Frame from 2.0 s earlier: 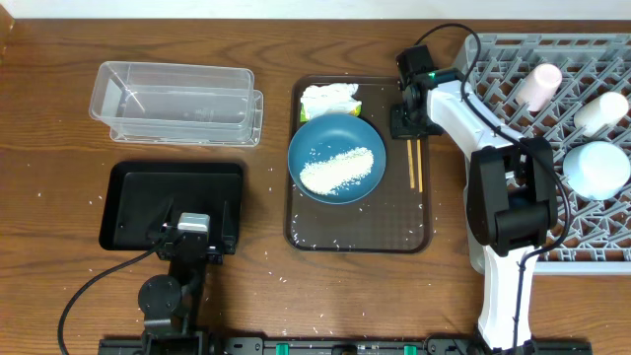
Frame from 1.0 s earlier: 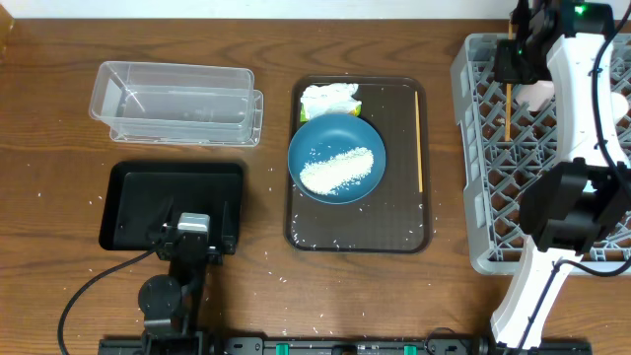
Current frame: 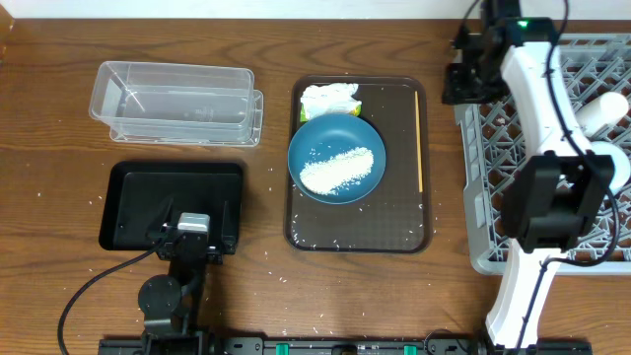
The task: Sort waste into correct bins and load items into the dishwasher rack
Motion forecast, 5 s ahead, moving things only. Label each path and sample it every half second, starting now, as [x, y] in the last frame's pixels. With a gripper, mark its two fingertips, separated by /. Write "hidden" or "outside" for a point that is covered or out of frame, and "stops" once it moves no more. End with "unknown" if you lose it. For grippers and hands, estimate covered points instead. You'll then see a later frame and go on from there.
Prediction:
wooden chopstick: [418, 141] [418, 141] [417, 141] [412, 142] [434, 111] [460, 96] [479, 107] [482, 113] stops
right gripper: [450, 96]/[469, 98] [409, 104]/[428, 104] [407, 125]/[424, 125] [406, 130]/[416, 130] [430, 100]/[437, 100] [459, 81]/[468, 82] [482, 86]/[493, 89] [435, 84]/[449, 92] [330, 114]/[347, 127] [308, 125]/[321, 142] [348, 92]/[352, 117]

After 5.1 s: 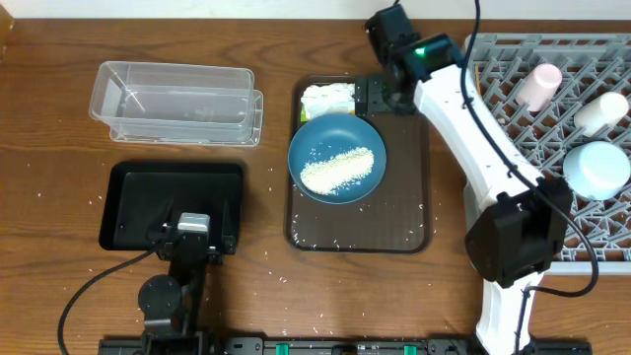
left gripper: [172, 199]/[227, 201] [172, 199]/[227, 201] [174, 199]/[228, 201] [178, 197]/[233, 202] [213, 189]/[265, 217] [236, 152]/[277, 180] [265, 120]/[297, 150] [316, 121]/[344, 154] [353, 158]/[379, 182] [364, 145]/[394, 162] [376, 152]/[405, 167]
right gripper: [358, 84]/[360, 110] [360, 80]/[362, 107] [394, 77]/[400, 100] [476, 77]/[492, 89] [488, 77]/[506, 91] stops

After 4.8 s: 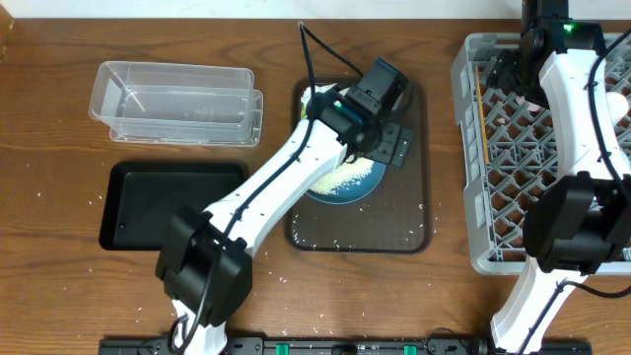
dark blue bowl: [336, 158] [336, 158] [336, 158] [336, 158] [334, 158] [335, 158] [338, 160] [319, 153] [271, 136] [225, 137] [190, 161]
pile of white rice: [336, 171] [336, 171] [336, 171] [336, 171] [334, 170] [334, 170] [336, 172] [327, 168] hidden hidden [185, 182]
left gripper: [369, 146]/[400, 158] [386, 161]/[412, 181] [381, 165]/[401, 185] [380, 166]/[399, 186] [378, 169]/[385, 177] [377, 172]/[385, 179] [381, 174]/[389, 181] [365, 162]/[373, 169] [317, 135]/[325, 142] [267, 121]/[274, 127] [220, 126]/[227, 131]

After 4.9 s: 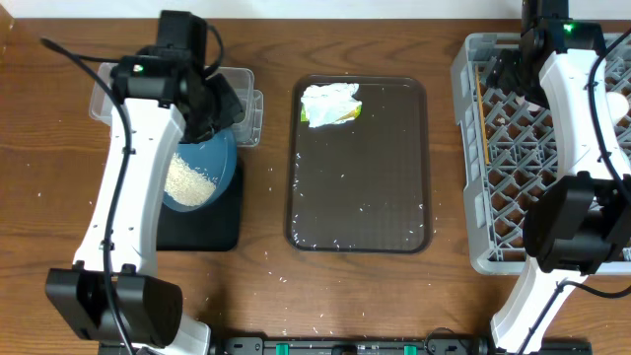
dark blue bowl: [189, 160] [194, 166] [198, 172] [198, 177] [183, 178] [176, 181] [173, 174] [183, 167] [250, 166] [317, 164] [373, 166]
pile of white rice: [185, 180] [186, 187] [186, 193] [187, 200] [188, 209] stops
left gripper: [223, 125]/[230, 131] [211, 130]/[218, 132] [200, 135]/[206, 133] [184, 140]/[190, 135] [155, 147]/[160, 141] [133, 154]/[138, 148] [136, 152]/[141, 146] [156, 154]/[161, 148] [240, 167]/[246, 165] [324, 181]/[331, 183] [388, 192]/[399, 196]

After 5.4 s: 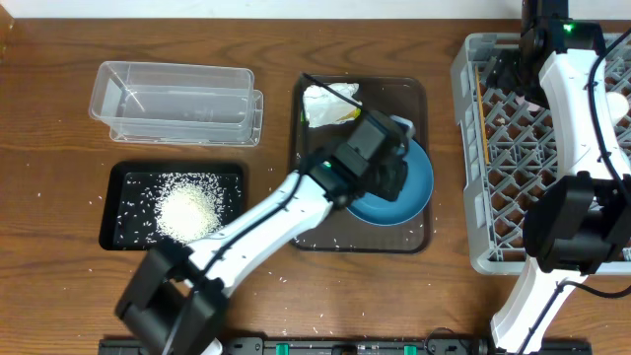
dark blue bowl: [384, 177] [384, 177] [384, 177] [384, 177] [384, 177] [389, 172] [478, 134] [566, 97] [621, 82] [624, 98] [628, 114]
left gripper: [373, 189]/[398, 193] [231, 116]/[246, 136] [166, 110]/[187, 138] stops
right gripper: [488, 77]/[506, 91] [470, 71]/[493, 87] [349, 112]/[379, 117] [314, 166]/[346, 161] [320, 175]/[351, 173] [336, 174]/[347, 172] [440, 129]/[450, 129] [543, 84]/[553, 87] [605, 57]/[615, 62] outside outside

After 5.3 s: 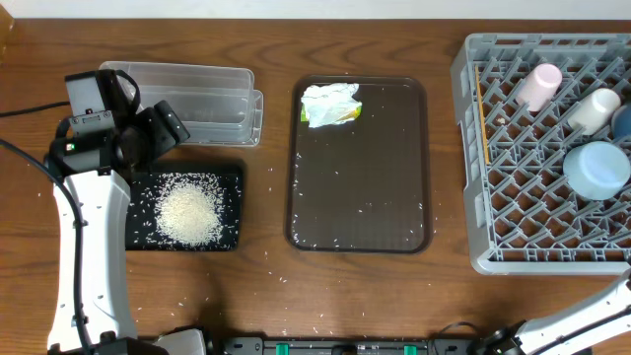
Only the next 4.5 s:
dark blue bowl: [629, 124] [629, 130] [629, 140] [629, 140] [629, 140] [629, 140] hidden hidden hidden hidden
left gripper: [162, 110]/[183, 139] [162, 110]/[183, 139] [162, 110]/[183, 139] [162, 110]/[183, 139] [162, 110]/[183, 139] [162, 110]/[183, 139] [211, 109]/[226, 141] [261, 108]/[269, 143] [312, 103]/[312, 140] [346, 92]/[341, 126]
right gripper: outside outside outside outside [444, 43]/[449, 66] [394, 48]/[394, 77] [452, 59]/[458, 82] [509, 70]/[523, 87] [555, 79]/[574, 91] [554, 79]/[573, 91]

